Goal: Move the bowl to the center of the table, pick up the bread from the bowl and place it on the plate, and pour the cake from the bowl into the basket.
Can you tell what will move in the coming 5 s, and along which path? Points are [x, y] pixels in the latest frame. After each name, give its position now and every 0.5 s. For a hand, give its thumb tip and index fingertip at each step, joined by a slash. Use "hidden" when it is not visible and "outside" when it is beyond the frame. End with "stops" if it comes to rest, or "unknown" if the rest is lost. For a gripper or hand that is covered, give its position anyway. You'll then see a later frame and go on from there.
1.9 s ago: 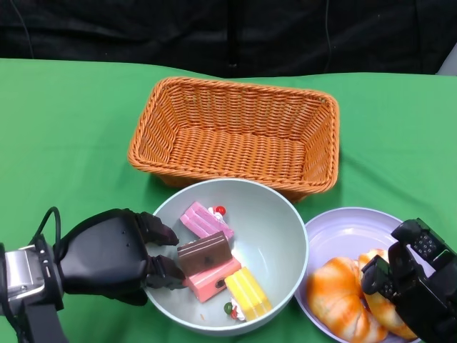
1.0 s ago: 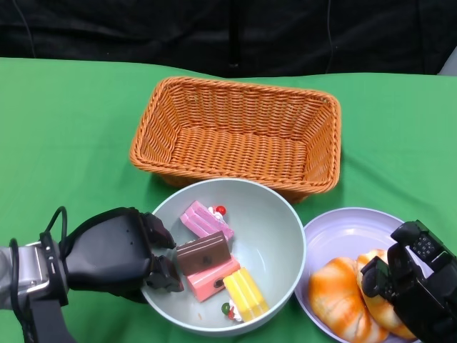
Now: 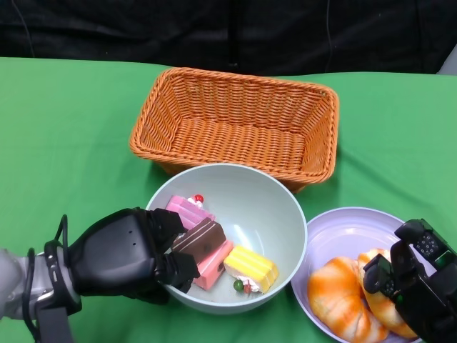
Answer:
pale blue bowl: [226, 238] [221, 245] [225, 209] [230, 145] [268, 99] [280, 60] [287, 51] [294, 42] [297, 38] [292, 42] [290, 45]
brown chocolate cake slice: [198, 243] [192, 248] [197, 218] [206, 160] [245, 116] [261, 77] hidden hidden hidden hidden hidden
salmon pink cake slice: [211, 264] [204, 271] [212, 240] [225, 182] [265, 132] [283, 86] hidden hidden hidden hidden hidden
yellow cake slice: [251, 269] [245, 278] [256, 239] [273, 172] [310, 119] hidden hidden hidden hidden hidden hidden
magenta cake slice: [190, 214] [184, 218] [183, 190] [180, 136] [211, 96] [225, 70] hidden hidden hidden hidden hidden
left robot hand: [171, 293]/[185, 290] [164, 300]/[178, 295] [174, 279]/[186, 264] [191, 234]/[201, 207] [237, 186]/[243, 144] [259, 141]/[254, 89] [269, 123]/[256, 69] [279, 106]/[257, 49] [282, 93]/[254, 36] [273, 87]/[240, 35] [265, 78]/[231, 37]
right robot hand: [372, 268]/[403, 229] [374, 267]/[405, 229] [375, 266]/[406, 228] [375, 266]/[406, 228] [376, 265]/[408, 228] [376, 265]/[408, 228] [376, 265]/[407, 227] [376, 264]/[407, 227] [376, 263]/[407, 226] [376, 262]/[409, 224] [377, 259]/[411, 220]

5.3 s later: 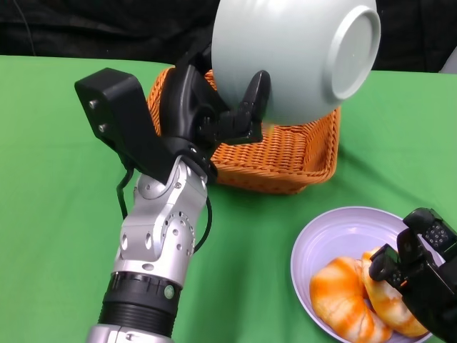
pale blue bowl: [293, 43] [278, 39] [282, 43] [285, 47] [288, 51] [287, 75] [270, 137] [230, 214] [181, 261] [174, 259] [183, 234]
yellow cake slice: [263, 120] [226, 152] hidden hidden hidden [226, 154] hidden hidden [226, 154] stops
left robot hand: [264, 72]/[230, 39] [245, 56]/[213, 34] [245, 59]/[215, 40] [245, 62]/[217, 45] [246, 64]/[218, 50] [260, 116]/[231, 59] [225, 206]/[228, 155] [165, 288]/[188, 267] [119, 324]/[137, 318] [123, 321]/[141, 313] [144, 300]/[159, 294]

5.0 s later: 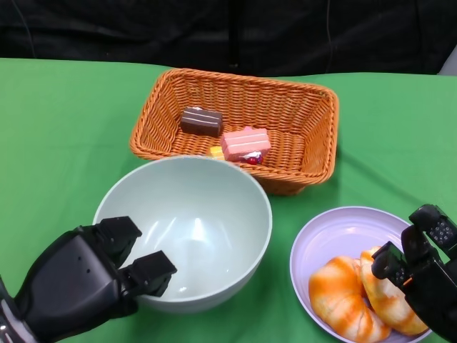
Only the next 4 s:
pale blue bowl: [183, 234] [175, 244] [167, 253] [163, 259] stops
left robot hand: [144, 300]/[159, 294] [138, 317]/[157, 308] [132, 333]/[156, 321] [129, 342]/[165, 313] [131, 324]/[179, 256] [165, 268]/[155, 215] [142, 266]/[121, 216] [119, 264]/[86, 217] [106, 263]/[66, 217]

